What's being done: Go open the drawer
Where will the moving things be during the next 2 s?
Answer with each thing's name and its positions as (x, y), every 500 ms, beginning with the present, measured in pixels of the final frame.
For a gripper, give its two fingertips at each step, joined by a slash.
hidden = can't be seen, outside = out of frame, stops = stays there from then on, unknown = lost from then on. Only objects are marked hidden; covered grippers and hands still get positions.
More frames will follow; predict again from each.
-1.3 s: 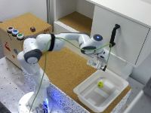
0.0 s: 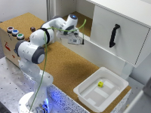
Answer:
gripper: (70, 44)/(64, 38) (57, 38)/(50, 34) (47, 36)/(39, 33) (43, 37)/(36, 35) (42, 38)/(40, 38)

